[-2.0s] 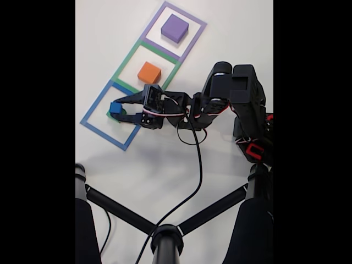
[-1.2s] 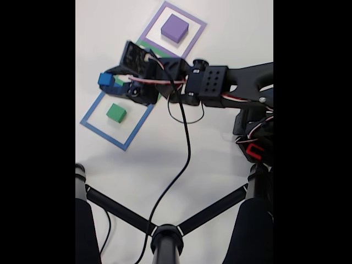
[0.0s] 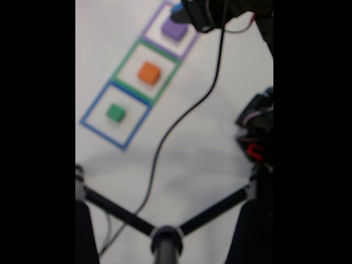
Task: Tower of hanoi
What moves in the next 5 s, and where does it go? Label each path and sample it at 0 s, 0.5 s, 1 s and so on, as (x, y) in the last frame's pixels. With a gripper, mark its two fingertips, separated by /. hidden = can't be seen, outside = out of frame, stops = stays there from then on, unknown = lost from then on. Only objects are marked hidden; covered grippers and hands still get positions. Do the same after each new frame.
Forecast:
small blue cube: (178, 10) (183, 9) (182, 11) (181, 18) (180, 21) (177, 20) stops
black robot gripper: (181, 5)/(171, 16) (186, 4)/(176, 14) (185, 6)/(175, 15) (185, 13)/(174, 22) (183, 16)/(172, 24) (181, 14)/(167, 23) (180, 12)/(160, 25) (182, 8)/(165, 19) (184, 19)/(176, 26) (180, 47)/(175, 55) (171, 68)/(165, 81)

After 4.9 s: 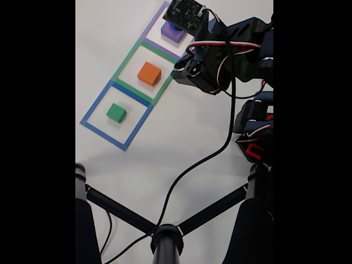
black robot gripper: (175, 65)/(171, 74) (153, 79)/(143, 111) (143, 86)/(135, 126) (135, 89)/(129, 129) (127, 94)/(122, 134) (120, 96)/(116, 137) (116, 98)/(113, 137) (116, 100)/(112, 137) (115, 103)/(111, 134) (114, 103)/(110, 130) (113, 104)/(109, 125)

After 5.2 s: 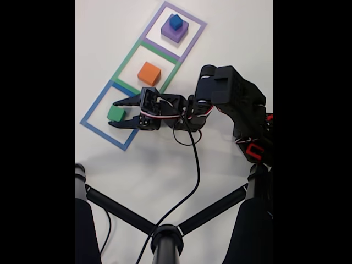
green block: (117, 114) (117, 113) (116, 108) (106, 89) (124, 65) (152, 51) (163, 54) (161, 62) (155, 66) (151, 68) (149, 68)
black robot gripper: (113, 104)/(108, 123) (114, 103)/(110, 121) (114, 99)/(110, 116) (106, 79)/(99, 99) (127, 53)/(116, 78) (156, 41)/(143, 64) (167, 46)/(155, 63) (163, 53)/(152, 69) (157, 57)/(147, 72) (153, 59)/(143, 73) (150, 59)/(140, 74)

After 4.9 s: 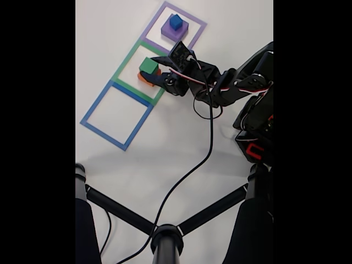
black robot gripper: (150, 58)/(140, 73) (149, 62)/(140, 77) (150, 62)/(139, 77) (149, 59)/(137, 77) (146, 51)/(133, 73) (155, 33)/(150, 40) (185, 9)/(175, 18) (196, 14)/(182, 21) (197, 18)/(176, 30) (193, 21)/(168, 36) (188, 17)/(163, 32)

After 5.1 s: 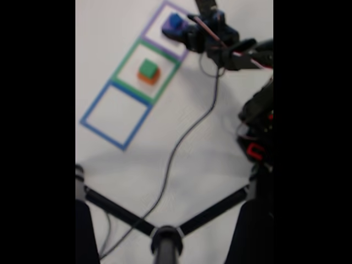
small blue cube: (176, 22) (176, 22) (176, 21) (178, 17) (179, 23) (180, 37) (179, 49) (167, 54) (156, 60) (149, 63) (148, 65)
black robot gripper: (188, 16)/(162, 30) (181, 18)/(158, 32) (180, 16)/(167, 25) (181, 12)/(169, 21) (183, 18)/(171, 29) (184, 30)/(173, 45) (183, 41)/(172, 60) (171, 47)/(161, 63) (160, 53)/(150, 67) (153, 56)/(142, 69) (150, 54)/(139, 69)

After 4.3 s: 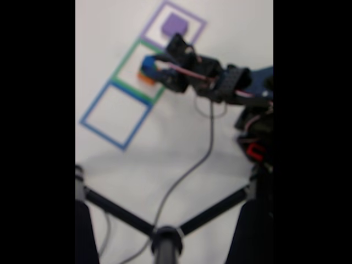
black robot gripper: (153, 57)/(143, 69) (151, 55)/(140, 69) (149, 53)/(137, 69) (161, 43)/(149, 58) (192, 20)/(183, 30) (212, 8)/(205, 16) (215, 10)/(203, 20) (205, 20)/(179, 38) (199, 23)/(167, 43) (196, 20)/(165, 40) (187, 19)/(158, 40)

